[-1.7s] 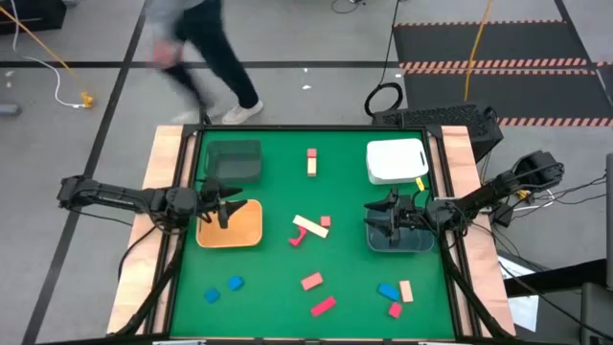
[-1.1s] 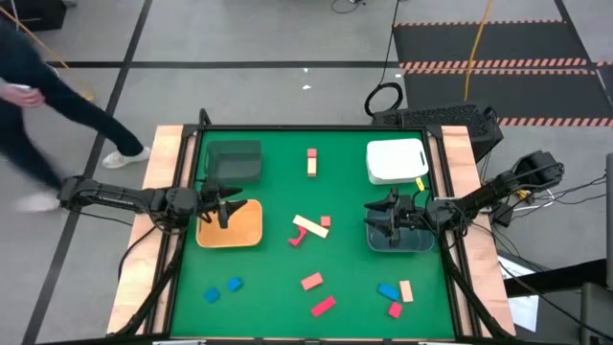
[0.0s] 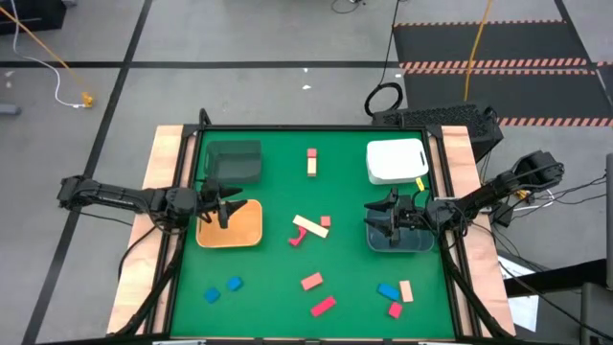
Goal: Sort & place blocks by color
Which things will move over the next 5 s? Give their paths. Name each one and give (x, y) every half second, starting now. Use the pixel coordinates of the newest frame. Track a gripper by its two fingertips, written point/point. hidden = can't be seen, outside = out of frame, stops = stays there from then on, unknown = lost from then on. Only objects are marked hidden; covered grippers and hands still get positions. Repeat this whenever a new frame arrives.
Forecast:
robot's left gripper: (244, 191)/(248, 202) (244, 191)/(248, 202) (244, 191)/(248, 202) (244, 192)/(248, 202) (245, 190)/(248, 201) (245, 189)/(248, 200) (251, 201)/(254, 212) (260, 249)/(265, 258) (247, 282)/(255, 286) (227, 273)/(237, 282) (230, 275)/(240, 286)

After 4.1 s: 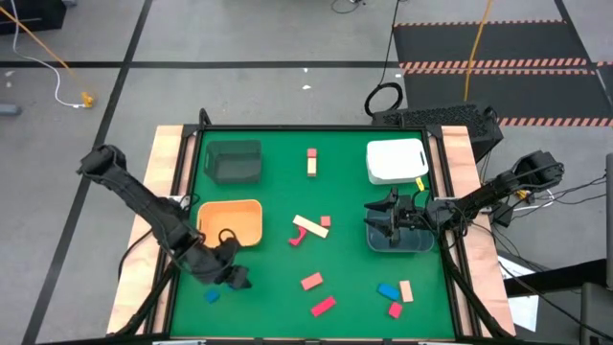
blue cube: (235, 284) hidden hidden hidden hidden (252, 254) (251, 214) (251, 161) hidden hidden hidden
robot's left gripper: (241, 283)/(250, 287) (226, 274)/(237, 284) (231, 274)/(241, 285) (232, 276)/(243, 286) (229, 280)/(235, 286) (240, 276)/(246, 281) (260, 205)/(266, 210) (241, 153)/(248, 156) (233, 159)/(239, 163) (234, 161)/(242, 165) (238, 164)/(246, 168)

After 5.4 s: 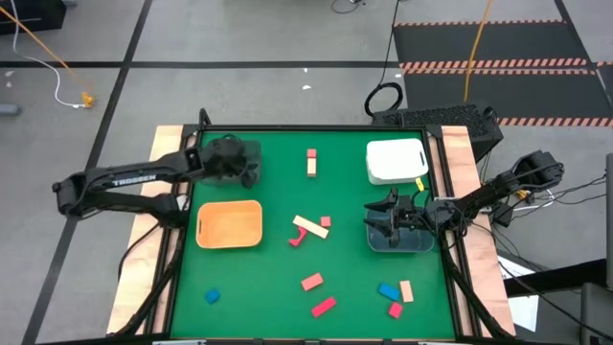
robot's left gripper: (252, 160)/(258, 166) (274, 182)/(276, 191) (279, 189)/(278, 198) (274, 191)/(270, 201) (274, 170)/(274, 181) (270, 140)/(273, 150) (264, 123)/(269, 131) (264, 123)/(267, 129) (264, 123)/(267, 129) (268, 130)/(272, 137) (268, 131)/(272, 139)
robot's right gripper: (365, 220)/(366, 208) (365, 220)/(366, 208) (365, 220)/(366, 208) (370, 205)/(369, 196) (376, 176)/(374, 170) (347, 151)/(354, 147) (326, 148)/(333, 147) (313, 153)/(322, 151) (306, 157)/(316, 156) (310, 162)/(321, 161) (307, 156)/(317, 156)

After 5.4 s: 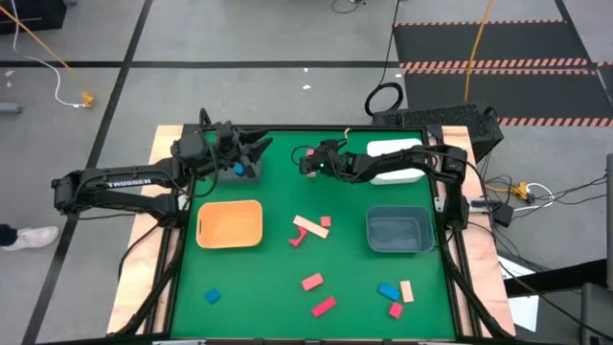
short natural wood block: (311, 167) hidden hidden hidden hidden hidden (317, 159) (333, 144) hidden hidden hidden
robot's right gripper: (307, 157)/(317, 157) (303, 161)/(316, 159) (303, 160)/(316, 157) (305, 162)/(318, 158) (304, 168)/(317, 164) (308, 170)/(316, 167) (303, 168)/(308, 166) (352, 150)/(357, 147) (384, 168)/(390, 167) (382, 172)/(391, 171) (381, 163)/(395, 162)

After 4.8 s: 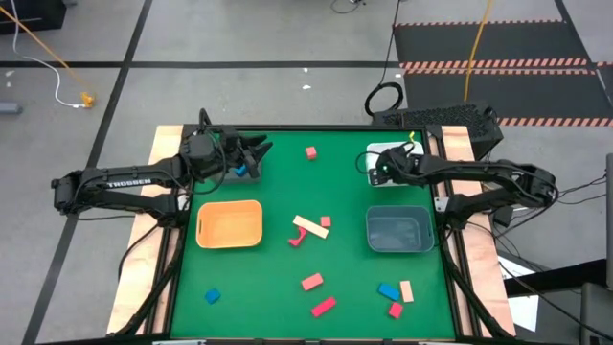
long natural wood plank: (310, 226) (310, 226) (310, 226) (310, 226) (310, 226) (310, 226) (310, 226) (310, 226) (310, 226) (310, 228) (318, 212)
robot's left gripper: (267, 137)/(273, 143) (267, 139)/(273, 146) (267, 140)/(273, 147) (268, 142)/(273, 149) (271, 148)/(275, 156) (275, 161)/(278, 168) (278, 178)/(280, 184) (278, 188)/(279, 195) stops
robot's right gripper: (379, 171)/(393, 169) (369, 141)/(379, 142) (345, 148)/(349, 142) (320, 164)/(327, 154) (306, 185)/(314, 174) (303, 222)/(308, 207) (306, 235)/(309, 218) (310, 231)/(315, 216) (309, 233)/(314, 218) (310, 237)/(313, 228) (309, 229)/(311, 222)

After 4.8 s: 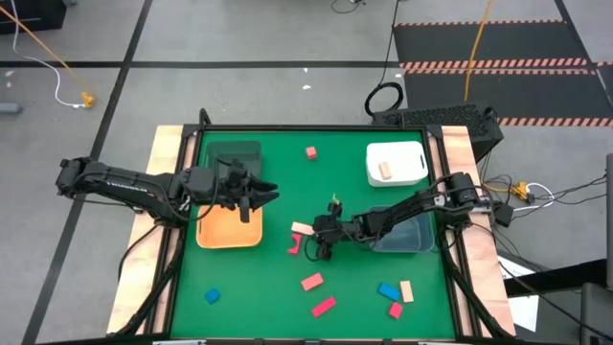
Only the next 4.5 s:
long natural wood plank: (309, 230) (331, 186) (362, 167) (384, 165) stops
robot's left gripper: (278, 187)/(279, 195) (277, 183)/(279, 190) (276, 170)/(279, 178) (274, 159)/(278, 166) (272, 158)/(276, 165) (276, 161)/(281, 167) (292, 164)/(297, 173) (293, 158)/(298, 169) (300, 152)/(308, 165) (304, 144)/(312, 159)
robot's right gripper: (310, 236)/(312, 230) (316, 197)/(320, 191) (373, 156)/(379, 153) (385, 160)/(391, 157) (386, 170)/(399, 164) (383, 159)/(396, 154) (370, 143)/(382, 137) stops

